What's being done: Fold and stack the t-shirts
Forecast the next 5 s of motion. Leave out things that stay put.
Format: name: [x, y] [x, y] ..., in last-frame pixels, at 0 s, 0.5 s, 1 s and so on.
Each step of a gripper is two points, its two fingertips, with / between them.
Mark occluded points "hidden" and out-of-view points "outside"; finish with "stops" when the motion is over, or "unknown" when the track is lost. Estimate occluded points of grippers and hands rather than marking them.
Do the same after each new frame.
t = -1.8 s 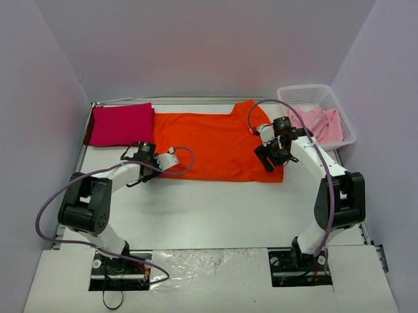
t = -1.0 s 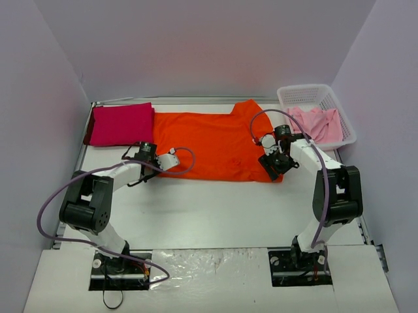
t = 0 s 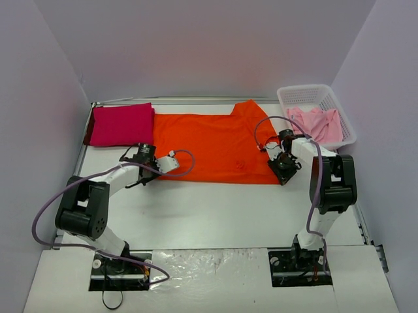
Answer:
orange t-shirt: [218, 146] [218, 146] [218, 146] [218, 146] [218, 146] [218, 149] [220, 161] [223, 169] stops
robot's left gripper: [145, 177]/[145, 178] [144, 177]/[145, 178] [148, 157]/[150, 159] [156, 173]/[156, 173] [157, 170]/[157, 170] [153, 174]/[153, 174] [154, 194]/[154, 194] [154, 211]/[154, 211] [160, 196]/[160, 196] [159, 153]/[160, 155] [159, 132]/[163, 135]
robot's right gripper: [282, 184]/[284, 183] [278, 176]/[287, 169] [282, 162]/[282, 162] [279, 176]/[279, 176] [273, 176]/[273, 176] [275, 178]/[275, 178] [279, 190]/[279, 190] [283, 201]/[283, 201] [275, 194]/[281, 188] [263, 165]/[275, 152] [261, 157]/[263, 155]

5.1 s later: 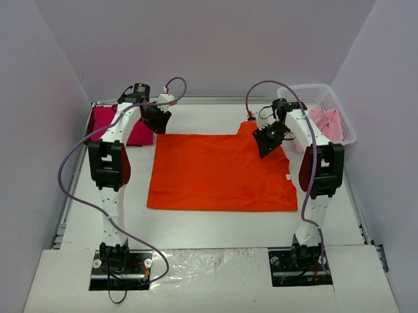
robot's left gripper: [159, 129]/[164, 133] [156, 132]/[162, 135] [159, 136]/[162, 137] [161, 140]/[161, 140] [162, 142]/[162, 142] [163, 142]/[163, 142] [163, 143]/[163, 143] [163, 143]/[163, 143] [164, 143]/[164, 143] [164, 143]/[164, 143] [161, 138]/[161, 138]
robot's right gripper: [260, 158]/[263, 155] [260, 159]/[264, 157] [260, 160]/[264, 157] [260, 157]/[268, 151] [262, 131]/[275, 125] [259, 129]/[272, 125] [259, 132]/[272, 127] [256, 129]/[268, 124] [252, 126]/[258, 124] [259, 124]/[259, 124] [264, 121]/[264, 121]

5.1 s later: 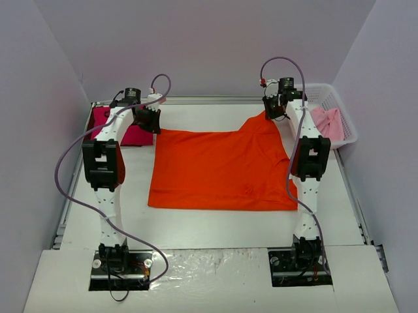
orange t-shirt: [225, 168] [224, 168] [224, 173] [224, 177] [223, 179] stops
robot's left gripper: [160, 133]/[160, 133] [159, 138]/[159, 138] [157, 142]/[157, 142] [157, 154]/[157, 154] [156, 157]/[156, 157] [157, 166]/[157, 166] [156, 168]/[157, 168] [153, 160]/[155, 161] [145, 154]/[151, 158] [132, 161]/[140, 166] [133, 166]/[141, 171]
robot's right gripper: [266, 118]/[266, 118] [269, 121]/[269, 121] [273, 130]/[273, 130] [275, 142]/[275, 142] [275, 156]/[275, 156] [273, 164]/[273, 164] [271, 173]/[272, 172] [270, 166]/[275, 164] [270, 162]/[276, 158] [264, 160]/[269, 157] [262, 163]/[267, 160]

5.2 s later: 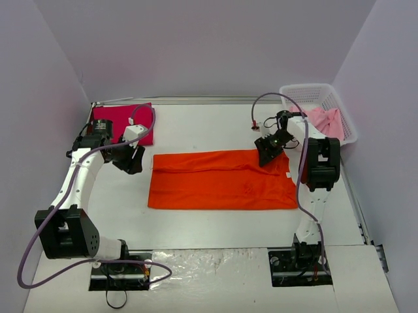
orange t-shirt: [223, 181] [221, 184] [221, 185] [221, 185] [221, 185] [217, 178] [212, 169] [202, 161] stops
robot's left gripper: [133, 166]/[141, 171] [134, 166]/[142, 171] [134, 167]/[142, 172] [135, 166]/[143, 171] [135, 166]/[143, 171] [135, 163]/[143, 169] [130, 159]/[139, 164] [126, 158]/[135, 163] [124, 160]/[134, 164] [108, 155]/[121, 158] [99, 156]/[116, 159]
robot's right gripper: [260, 166]/[264, 163] [260, 175]/[264, 172] [259, 192]/[262, 188] [261, 192]/[264, 187] [280, 194]/[280, 194] [279, 192]/[279, 192] [263, 152]/[263, 152] [235, 122]/[235, 122] [231, 101]/[231, 101] [207, 163]/[207, 163] [196, 186]/[196, 186]

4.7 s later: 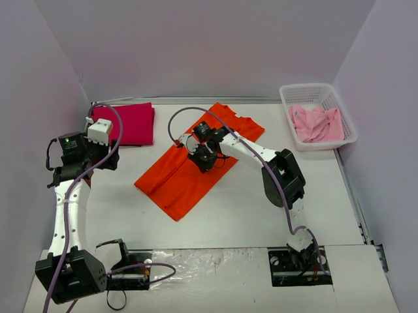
orange t-shirt: [199, 161] [199, 161] [200, 161] [210, 159] [223, 153] [229, 148] stops
robot's left gripper: [102, 155]/[117, 158] [99, 156]/[117, 159] [98, 156]/[118, 160] [99, 155]/[122, 159] [104, 157]/[126, 161] [121, 159]/[141, 167] [126, 158]/[145, 169] [159, 148]/[172, 168] [181, 168]/[187, 190] [189, 180]/[191, 202] [199, 183]/[201, 204]
robot's right gripper: [202, 173]/[202, 173] [198, 190]/[198, 190] [200, 192]/[200, 192] [218, 189]/[218, 189] [247, 175]/[247, 175] [252, 161]/[252, 161] [253, 156]/[256, 152] [275, 140]/[297, 125] [266, 175]/[281, 162] [273, 171]/[289, 160] [275, 172]/[292, 162]

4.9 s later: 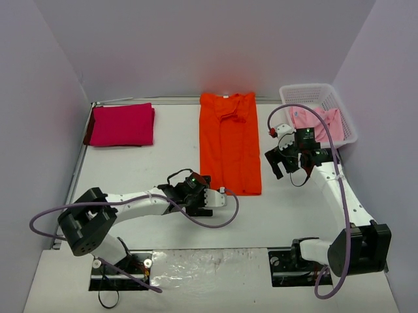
robot's left gripper: [196, 184]/[198, 206] [204, 180]/[207, 199] [205, 189]/[205, 194] [206, 192]/[206, 192] [206, 192]/[206, 192] [205, 187]/[207, 197] [203, 189]/[204, 195] [205, 190]/[205, 191] [205, 190]/[205, 190] [204, 192]/[204, 192] [205, 194]/[205, 194]
robot's right gripper: [274, 172]/[292, 161] [275, 172]/[292, 161] [275, 172]/[292, 162] [276, 173]/[292, 163] [276, 184]/[288, 167] [270, 197]/[275, 181] [269, 196]/[275, 180] [269, 194]/[275, 178] [270, 198]/[274, 181] [263, 198]/[265, 182] [256, 202]/[256, 188]

